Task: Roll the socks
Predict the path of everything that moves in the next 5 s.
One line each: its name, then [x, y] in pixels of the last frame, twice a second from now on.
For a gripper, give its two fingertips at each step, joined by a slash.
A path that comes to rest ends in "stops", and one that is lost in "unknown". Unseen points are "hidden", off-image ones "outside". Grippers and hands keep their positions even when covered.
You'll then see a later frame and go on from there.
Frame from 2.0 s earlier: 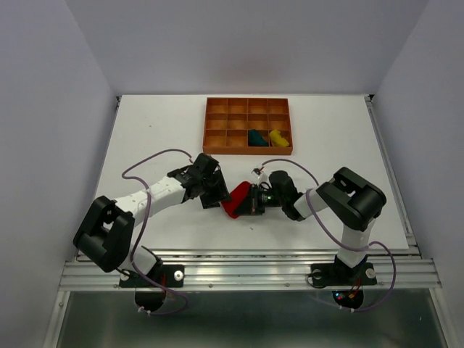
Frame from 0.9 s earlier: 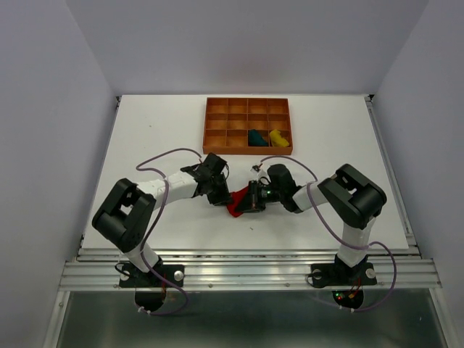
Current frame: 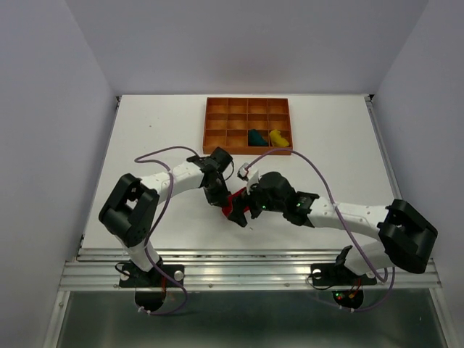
robot's left gripper: [226, 206]/[226, 206] [220, 211]/[220, 211] [218, 212]/[218, 212] [218, 212]/[218, 212] [218, 212]/[218, 212] [210, 204]/[225, 198] [200, 203]/[221, 192] [203, 212]/[223, 201] [213, 211]/[232, 203] [217, 211]/[232, 206] [226, 206]/[230, 205]
robot's right gripper: [226, 218]/[240, 202] [219, 234]/[232, 213] [212, 229]/[224, 209] [215, 225]/[223, 212] [220, 218]/[222, 216] [221, 217]/[223, 215] [224, 218]/[225, 216] [226, 215]/[227, 215] [232, 212]/[233, 212] stops

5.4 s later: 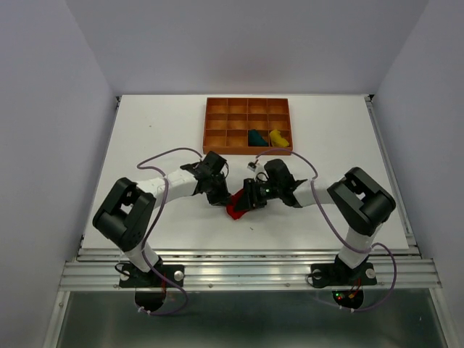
red sock: [239, 204] [238, 205] [235, 207] [234, 208] [232, 209] [232, 209] [232, 208] [224, 213] [220, 215] stops
robot's left gripper: [230, 204]/[230, 204] [229, 205]/[230, 205] [223, 211]/[224, 210] [222, 212]/[223, 212] [222, 213]/[223, 212] [222, 213]/[224, 212] [222, 212]/[225, 211] [216, 196]/[231, 189] [204, 195]/[219, 187] [200, 199]/[215, 191] [200, 200]/[214, 193]
robot's right gripper: [233, 210]/[238, 209] [227, 217]/[241, 203] [223, 232]/[236, 212] [215, 232]/[228, 210] [219, 230]/[228, 213] [223, 219]/[226, 216] [224, 219]/[226, 216] [222, 219]/[225, 216] [223, 221]/[225, 219] [224, 218]/[225, 217] [226, 215]/[227, 215]

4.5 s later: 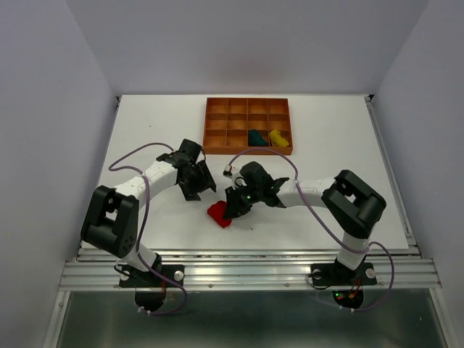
red sock: [220, 214] [220, 213] [220, 212] [221, 212] [225, 210] [225, 211] hidden hidden hidden hidden [246, 180]
robot's left gripper: [200, 198]/[215, 190] [200, 199]/[214, 192] [205, 208]/[218, 202] [212, 209]/[221, 205] [219, 205]/[219, 205] [218, 205]/[219, 205] [217, 207]/[219, 206] [217, 207]/[219, 207] [217, 207]/[218, 207] [203, 209]/[222, 201] [203, 166]/[221, 156]
robot's right gripper: [223, 218]/[225, 217] [226, 216]/[227, 215] [226, 214]/[227, 214] [227, 213]/[228, 213] [225, 209]/[233, 207] [222, 207]/[234, 195] [217, 219]/[227, 201] [218, 222]/[226, 205] [222, 213]/[225, 207] [222, 213]/[226, 207] [235, 199]/[240, 194]

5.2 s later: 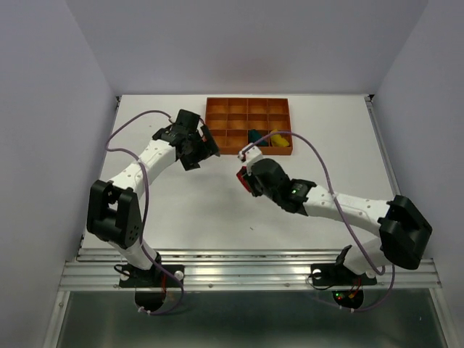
red sock: [246, 180] hidden hidden hidden [236, 138] stops
robot's left gripper: [199, 165]/[218, 155] [185, 158]/[204, 146] [192, 142]/[210, 133] [196, 147]/[209, 141] [199, 148]/[207, 144] [203, 146]/[206, 144] stops
robot's right gripper: [246, 181]/[251, 177] [257, 136]/[262, 132] [250, 124]/[254, 120] [243, 132]/[246, 128] [236, 137]/[239, 133] [233, 143]/[235, 139] [235, 143]/[237, 139] [236, 141]/[239, 138] [234, 143]/[241, 136] stops

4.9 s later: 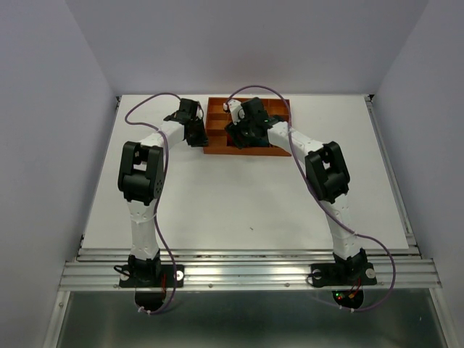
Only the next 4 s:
robot's left gripper: [204, 145]/[207, 144] [204, 145]/[207, 144] [204, 145]/[207, 144] [204, 145]/[207, 144] [205, 144]/[207, 143] [204, 144]/[207, 143] [204, 144]/[207, 143] [195, 143]/[213, 139] [162, 129]/[184, 116]
robot's right gripper: [232, 145]/[241, 136] [229, 144]/[237, 136] [233, 140]/[235, 138] [236, 139]/[238, 138] [233, 139]/[235, 137] [231, 143]/[238, 137] [230, 143]/[244, 132] [240, 130]/[261, 121] [285, 139]/[311, 142]

